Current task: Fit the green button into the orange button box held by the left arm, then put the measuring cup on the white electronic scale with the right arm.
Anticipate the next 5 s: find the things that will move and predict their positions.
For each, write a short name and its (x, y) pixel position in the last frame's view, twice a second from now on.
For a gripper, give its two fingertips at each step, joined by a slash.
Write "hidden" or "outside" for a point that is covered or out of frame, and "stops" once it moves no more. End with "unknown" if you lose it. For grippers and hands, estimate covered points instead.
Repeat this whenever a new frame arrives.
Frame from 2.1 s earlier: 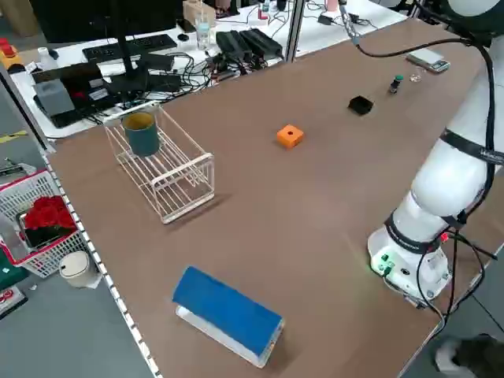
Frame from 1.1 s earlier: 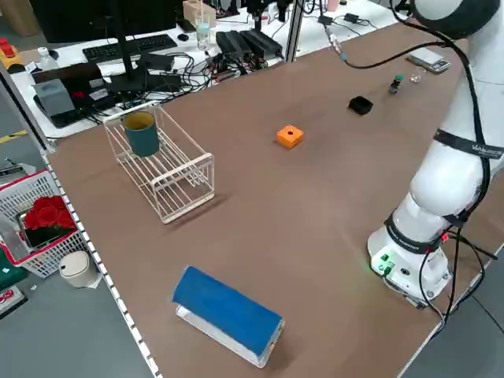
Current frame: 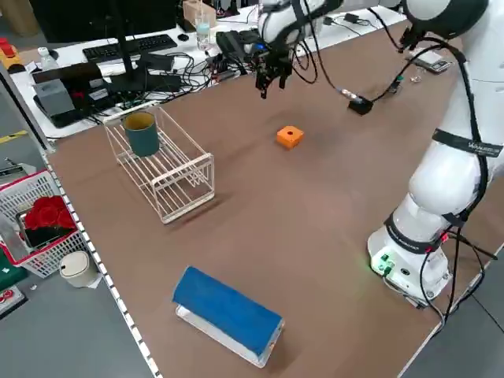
orange button box: (290, 136) (290, 136) (290, 136) (290, 136) (290, 136) (290, 136) (289, 136) (288, 136) (284, 119) (277, 92) (279, 75)
green push button: (395, 83) (395, 83) (395, 83) (395, 83) (395, 83) (395, 83) (395, 82) (395, 80) (391, 72) (385, 59) (374, 81)
left gripper: (264, 98)/(282, 87) (275, 116)/(292, 106) (282, 130)/(298, 119) (282, 134)/(298, 124) (282, 136)/(297, 126) (282, 138)/(297, 128) (281, 139)/(296, 130) (280, 140)/(295, 130) (276, 125)/(291, 114) (271, 98)/(285, 87) (273, 82)/(287, 70)
right gripper: (399, 52)/(412, 50) (395, 66)/(407, 65) (392, 76)/(403, 76) (392, 80)/(402, 81) (392, 81)/(401, 82) (392, 82)/(400, 83) (392, 80)/(400, 82) (392, 78)/(399, 80) (388, 70)/(396, 71) (382, 57)/(390, 58) (371, 79)/(379, 80)

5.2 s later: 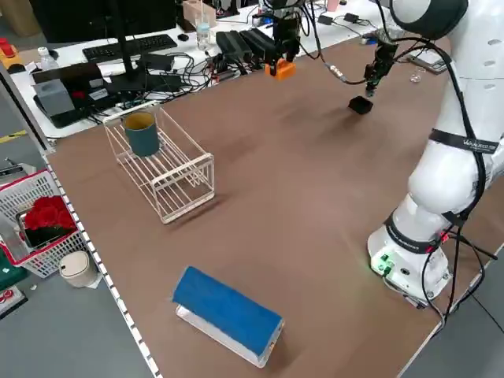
orange button box: (280, 68) (280, 68) (280, 67) (280, 66) (287, 62) (295, 58) (317, 58) (343, 59) (351, 67) (360, 74) (369, 82)
green push button: (370, 90) (368, 93) (366, 96) (365, 99) stops
left gripper: (273, 75)/(288, 63) (273, 74)/(288, 62) (273, 73)/(289, 61) (273, 72)/(289, 61) (280, 68)/(296, 56) (288, 64)/(303, 52) (310, 64)/(325, 53) (335, 66)/(350, 54) (345, 73)/(359, 62) (354, 80)/(367, 69) (363, 87)/(375, 76)
right gripper: (367, 87)/(374, 89) (365, 91)/(373, 92) (364, 94)/(371, 95) (362, 97)/(370, 98) (363, 80)/(375, 81) (364, 64)/(379, 63) outside outside outside outside outside

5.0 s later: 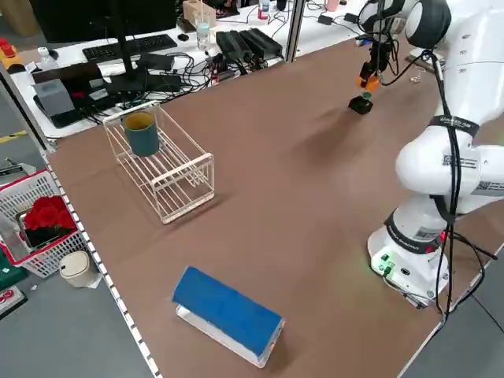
orange button box: (369, 82) (367, 84) (366, 85) (366, 86) (365, 87) (366, 88) (367, 89) (368, 90) (368, 92) stops
left gripper: (363, 87)/(375, 76) (360, 89)/(374, 79) (360, 90)/(373, 80) (360, 91)/(373, 81) (360, 91)/(373, 81) (361, 93)/(374, 82) (362, 94)/(375, 84) (363, 95)/(375, 85) (363, 96)/(375, 87) stops
right gripper: outside (409, 55)/(426, 57) (409, 59)/(426, 60) (409, 63)/(426, 65) (409, 68)/(425, 69) (410, 70)/(425, 72) (411, 73)/(424, 74) stops

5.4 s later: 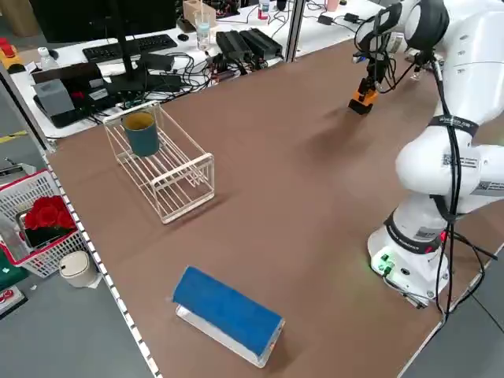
right gripper: (414, 72)/(423, 73) (418, 63)/(426, 64) (421, 54)/(429, 56) (425, 51)/(434, 52) (430, 51)/(439, 53) (432, 52)/(440, 54) (432, 53)/(440, 54) (430, 52)/(442, 54) outside outside outside

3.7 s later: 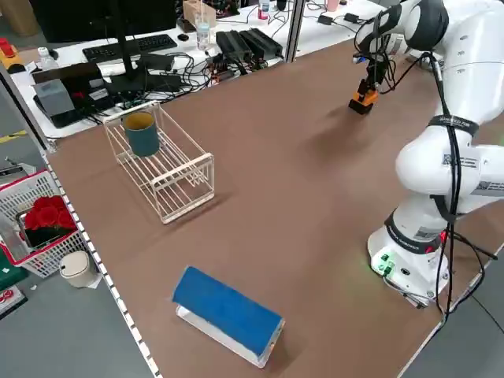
left gripper: (361, 102)/(373, 91) (361, 102)/(373, 91) (361, 102)/(373, 91) (361, 102)/(373, 91) (361, 101)/(373, 91) (360, 99)/(373, 90) (360, 98)/(373, 89) (361, 96)/(371, 89) (361, 93)/(369, 88) stops

